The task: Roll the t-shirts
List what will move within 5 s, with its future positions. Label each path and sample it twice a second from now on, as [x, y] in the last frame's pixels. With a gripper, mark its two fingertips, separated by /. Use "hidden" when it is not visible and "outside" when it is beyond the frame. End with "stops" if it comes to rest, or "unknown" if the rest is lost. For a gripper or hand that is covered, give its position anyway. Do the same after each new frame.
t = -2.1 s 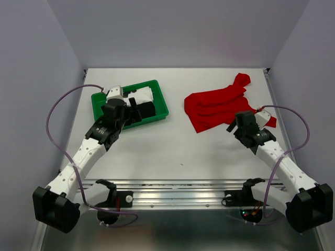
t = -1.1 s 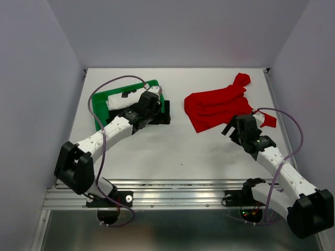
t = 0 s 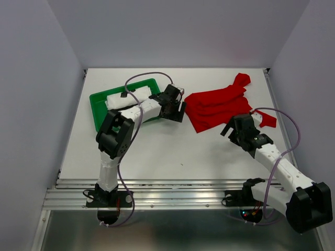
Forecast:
red t-shirt: [222, 106] [222, 106] [222, 106] [222, 106] [222, 106] [222, 106] [222, 106] [208, 113] [191, 124] [191, 127] [191, 127]
green plastic bin: [127, 105] [120, 98] [115, 97] stops
rolled white t-shirt: [128, 98] [119, 93] [113, 90] stops
rolled black t-shirt: [131, 112] [126, 105] [123, 102] stops
robot's left gripper: [169, 118]/[181, 121] [159, 98]/[172, 100] [151, 94]/[163, 95] [161, 99]/[174, 100] [155, 102]/[169, 103] [152, 103]/[166, 102] [150, 106]/[165, 106] [149, 106]/[164, 106] [136, 107]/[151, 105] [146, 129]/[160, 128] [151, 146]/[165, 144]
robot's right gripper: [225, 131]/[240, 140] [225, 131]/[240, 140] [226, 131]/[241, 140] [209, 116]/[224, 122] [204, 122]/[204, 122] [176, 137]/[176, 137] [197, 120]/[212, 123] [200, 126]/[200, 126] [161, 142]/[168, 140] [197, 125]/[211, 127] [228, 136]/[240, 145]

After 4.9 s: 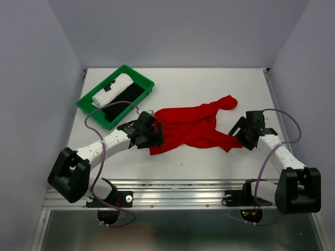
red t-shirt: [191, 127] [191, 127] [194, 119] [204, 92] [184, 92] [201, 101] [213, 98] [211, 113] [203, 128] [200, 109] [216, 83]
robot's left gripper: [150, 146]/[164, 144] [157, 149]/[167, 147] [163, 135]/[163, 135] [135, 59]/[135, 59] [129, 57]/[129, 57] [125, 59]/[125, 59] [117, 53]/[117, 53] [98, 54]/[98, 54] [132, 68]/[132, 68] [143, 63]/[143, 63] [135, 33]/[135, 33]
robot's right gripper: [229, 135]/[240, 143] [227, 137]/[236, 144] [233, 133]/[233, 133] [259, 72]/[259, 72] [275, 68]/[275, 68] [295, 63]/[295, 63] [331, 47]/[331, 47] outside [296, 56]/[296, 56] [276, 72]/[276, 72] [309, 56]/[309, 56]

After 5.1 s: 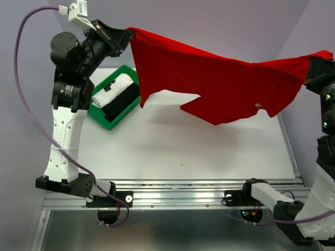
red t-shirt: [219, 79] [210, 107] [189, 140] [198, 142] [197, 140] [196, 139] [195, 139] [193, 142] [192, 143] stops
robot's left gripper: [131, 30]/[131, 30] [80, 36]/[80, 36] [93, 41]/[93, 41] [153, 66]/[153, 66] [172, 76]/[172, 76] [174, 69]/[174, 69] [172, 72]/[172, 72] [166, 81]/[166, 81] [164, 80]/[164, 80] [160, 85]/[160, 85] [158, 88]/[158, 88]
robot's right gripper: [319, 55]/[319, 55] outside outside [288, 100]/[288, 100] [261, 104]/[261, 104] [260, 106]/[260, 106] [260, 104]/[260, 104] [255, 120]/[255, 120] [249, 130]/[249, 130] [242, 136]/[242, 136] [239, 137]/[239, 137]

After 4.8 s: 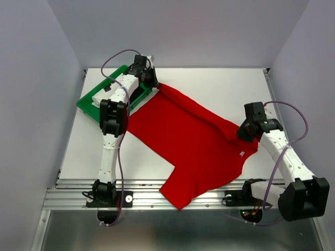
robot's left gripper: [159, 86]/[159, 86] [156, 89]/[156, 89] [154, 94]/[154, 94] [144, 95]/[153, 94] [160, 98]/[168, 97] [161, 107]/[169, 107] stops
robot's right gripper: [239, 136]/[239, 136] [239, 139]/[239, 139] [238, 142]/[238, 142] [232, 141]/[241, 147] [232, 145]/[240, 150] [229, 157]/[234, 162] [225, 154]/[229, 158] [226, 155]/[226, 155] [224, 152]/[224, 152] [208, 151]/[208, 151] [204, 151]/[209, 153]

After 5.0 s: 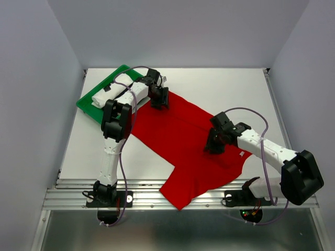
robot's left gripper: [162, 110]/[169, 109] [162, 109]/[170, 109] [163, 109]/[170, 109] [163, 109]/[170, 109] [162, 109]/[170, 108] [162, 109]/[170, 108] [162, 109]/[169, 108] [153, 107]/[159, 106] [151, 103]/[155, 103] stops
robot's right gripper: [204, 151]/[209, 153] [219, 143]/[227, 147] [223, 160]/[231, 166] [223, 161]/[223, 161] [212, 159]/[212, 159] [207, 155]/[207, 155] [214, 163]/[214, 163] stops

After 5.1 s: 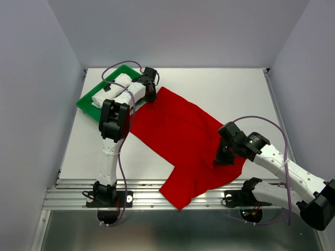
robot's left gripper: [152, 101]/[152, 101] [149, 103]/[153, 102] [148, 103]/[153, 102] [150, 102]/[150, 102] [149, 94]/[149, 94] [149, 91]/[149, 91] [148, 96]/[148, 96] [148, 93]/[155, 92] [162, 99]/[170, 99] [159, 101]/[166, 100] [158, 102]/[165, 101]
robot's right gripper: [213, 163]/[213, 163] [213, 163]/[213, 163] [213, 163]/[213, 163] [213, 164]/[213, 164] [213, 164]/[213, 164] [216, 160]/[216, 160] [219, 165]/[219, 165] [217, 165]/[229, 169] [204, 166]/[214, 167] [200, 165]/[207, 165] [206, 165]/[206, 165]

